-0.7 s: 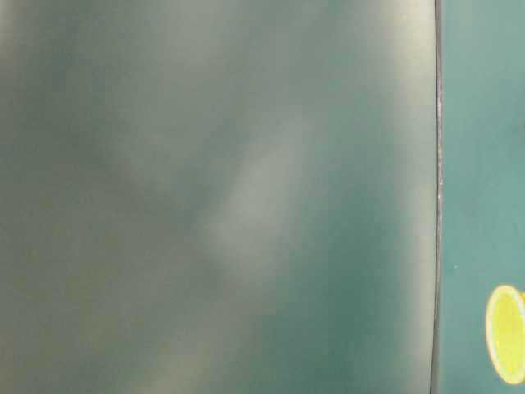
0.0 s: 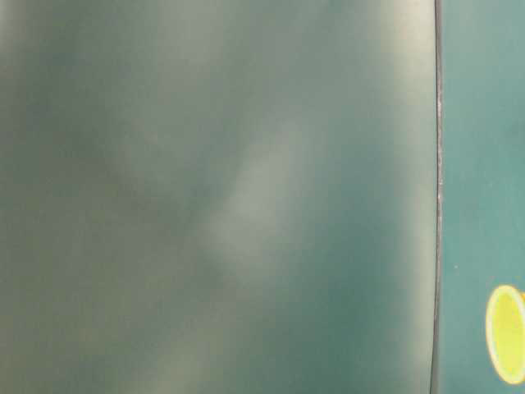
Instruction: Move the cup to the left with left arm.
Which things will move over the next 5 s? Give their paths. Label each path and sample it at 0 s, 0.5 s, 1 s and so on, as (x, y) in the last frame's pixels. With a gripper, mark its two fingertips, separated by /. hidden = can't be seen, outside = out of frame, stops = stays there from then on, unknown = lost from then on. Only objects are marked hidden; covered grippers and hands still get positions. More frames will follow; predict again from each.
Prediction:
yellow cup: (510, 334) (510, 334) (510, 334) (510, 334) (510, 334) (510, 331) (509, 323) (509, 315) (509, 309) hidden hidden
black robot gripper: outside outside outside outside outside (521, 353)/(523, 381) (523, 316)/(523, 347) (522, 302)/(523, 330) (522, 291)/(523, 317) outside outside

